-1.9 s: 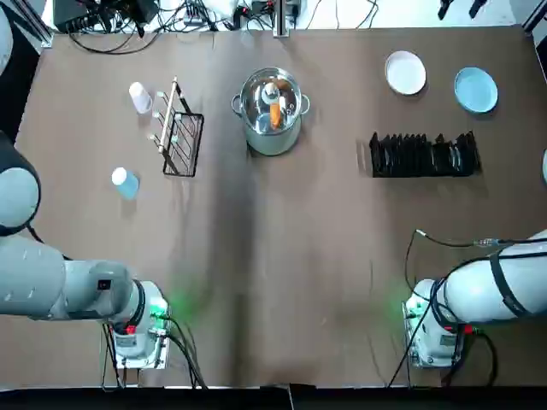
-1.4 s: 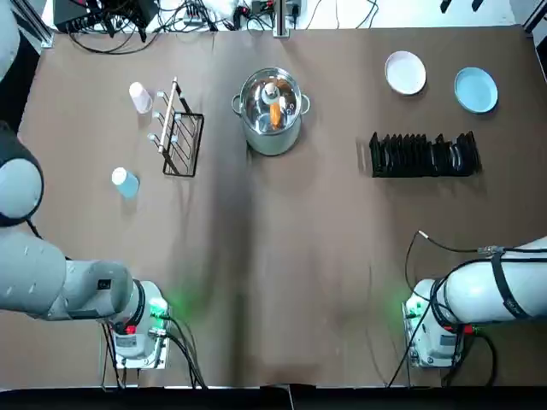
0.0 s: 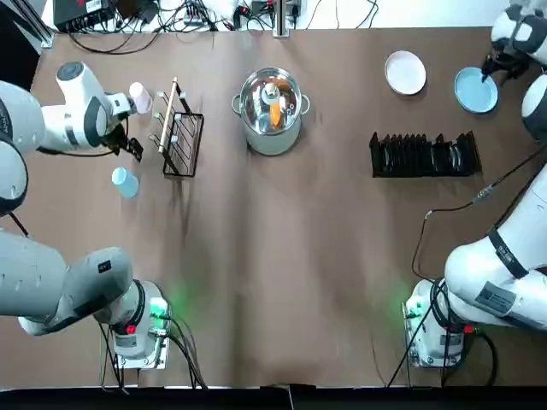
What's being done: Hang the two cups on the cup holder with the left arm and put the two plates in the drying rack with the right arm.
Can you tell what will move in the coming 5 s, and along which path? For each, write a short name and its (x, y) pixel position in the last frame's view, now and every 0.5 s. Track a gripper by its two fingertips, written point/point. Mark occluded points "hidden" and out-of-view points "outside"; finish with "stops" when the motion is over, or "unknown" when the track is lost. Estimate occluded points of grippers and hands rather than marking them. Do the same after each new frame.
light blue cup: (126, 183) (126, 183) (126, 183) (126, 183) (126, 182) (123, 164) (121, 114) (135, 75) (141, 89) (148, 103) (154, 115)
light blue plate: (476, 90) (476, 90) (476, 90) (476, 91) (470, 93) (467, 83) (478, 71) (481, 100) (474, 116) (467, 132) (462, 143)
left gripper: (117, 155)/(140, 161) (115, 166)/(137, 173) (110, 177)/(131, 184) (114, 179)/(132, 186) (119, 176)/(131, 182) (117, 158)/(129, 165) (112, 107)/(128, 112) (122, 68)/(143, 70) (129, 82)/(150, 84) (137, 97)/(157, 98) (140, 107)/(162, 107)
right gripper: (482, 82)/(499, 86) (495, 100)/(509, 105) (491, 107)/(503, 111) (489, 108)/(496, 110) (488, 100)/(492, 101) (489, 81)/(492, 82) (501, 59)/(505, 60) (500, 77)/(503, 77) (486, 93)/(489, 93) (472, 108)/(476, 109) (462, 119)/(468, 120)

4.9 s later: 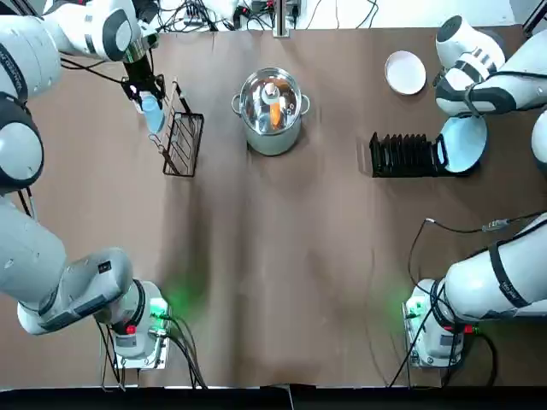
light blue cup: (152, 114) (159, 120) stops
white cup: (140, 97) (140, 97) (140, 97) (140, 97) (140, 97) (140, 97) (140, 97) (140, 97) (140, 96) (140, 91) (141, 80)
white plate: (405, 73) (405, 73) (405, 73) (405, 73) (405, 73) (405, 73) (404, 73) (406, 72) (412, 72) (429, 79) (457, 101)
left gripper: (141, 108)/(162, 108) (137, 105)/(163, 103) (121, 77)/(149, 76) (107, 70)/(133, 74) (105, 75)/(130, 81) (113, 86)/(134, 92) (120, 93)/(139, 99) (128, 94)/(144, 99) (130, 90)/(145, 96) (131, 83)/(147, 89) (130, 75)/(151, 78)
right gripper: (464, 119)/(468, 120) (458, 120)/(471, 122) (451, 105)/(469, 111) (437, 93)/(453, 93) (425, 86)/(438, 87) (417, 86)/(429, 91) (416, 87)/(423, 92) (421, 84)/(425, 86) (432, 75)/(435, 76) (451, 71)/(455, 72) (475, 81)/(479, 81)

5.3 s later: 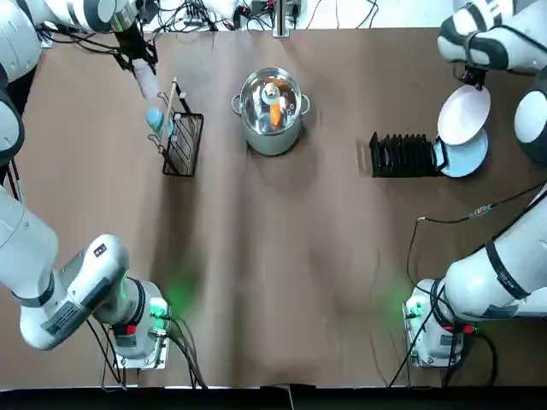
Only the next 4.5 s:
white cup: (145, 78) (152, 82) (158, 97) (159, 102) stops
white plate: (464, 114) (454, 122) (449, 134) (440, 139) (443, 147) stops
left gripper: (134, 73)/(156, 74) (142, 79)/(164, 78) (148, 95)/(168, 93) (148, 99)/(168, 96) (143, 89)/(169, 85) (142, 61)/(168, 60) (141, 47)/(169, 51) (131, 36)/(160, 41) (111, 32)/(140, 36) (107, 32)/(138, 37)
right gripper: (477, 88)/(480, 89) (465, 95)/(469, 96) (457, 107)/(461, 108) (445, 112)/(450, 113) (435, 113)/(451, 116) (430, 98)/(449, 104) (428, 66)/(449, 67) (425, 39)/(450, 36) (424, 26)/(456, 23) (432, 25)/(464, 24)

